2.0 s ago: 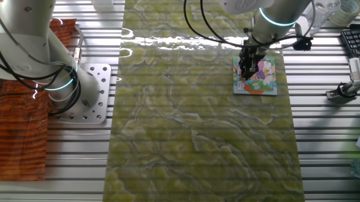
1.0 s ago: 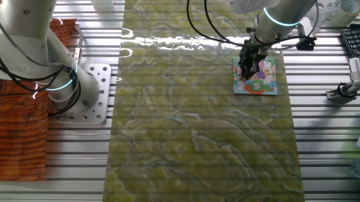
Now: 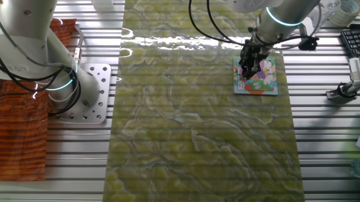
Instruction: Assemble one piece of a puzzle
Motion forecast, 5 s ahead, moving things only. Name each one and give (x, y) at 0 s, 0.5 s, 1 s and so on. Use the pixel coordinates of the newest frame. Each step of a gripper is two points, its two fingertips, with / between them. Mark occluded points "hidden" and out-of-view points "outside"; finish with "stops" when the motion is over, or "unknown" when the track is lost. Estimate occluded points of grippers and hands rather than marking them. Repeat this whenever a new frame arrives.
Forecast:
gripper: (241, 65)/(243, 76) (242, 65)/(243, 77) (241, 65)/(243, 77) (241, 65)/(243, 76) (241, 65)/(243, 77) (241, 63)/(243, 77) (241, 61)/(244, 75) (242, 61)/(243, 70) (240, 62)/(240, 62) (241, 62)/(241, 62) (239, 65)/(239, 65)

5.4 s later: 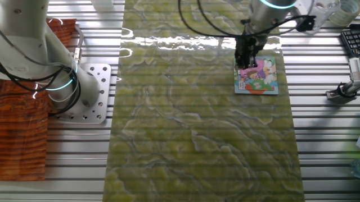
gripper: (237, 69)/(237, 69) (241, 72)/(241, 72) (241, 74)/(241, 74) (241, 75)/(241, 75) (241, 76)/(241, 76) (241, 76)/(241, 76) (244, 74)/(244, 74) stops

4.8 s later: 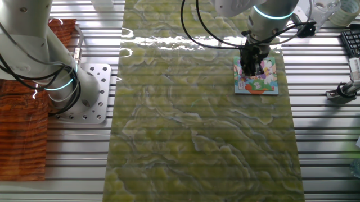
gripper: (245, 75)/(245, 75) (248, 73)/(248, 73) (248, 73)/(248, 73) (248, 72)/(248, 72) (247, 72)/(247, 72) (248, 71)/(248, 71) (247, 72)/(247, 72) (245, 73)/(245, 73) (245, 73)/(245, 73) (245, 71)/(245, 71) (243, 66)/(243, 66)

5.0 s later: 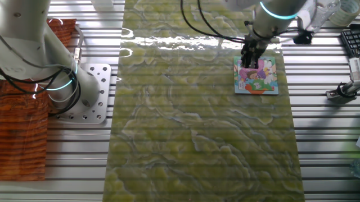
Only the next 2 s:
gripper: (243, 66)/(243, 66) (242, 69)/(242, 69) (242, 69)/(242, 69) (244, 66)/(244, 66) (241, 55)/(241, 55)

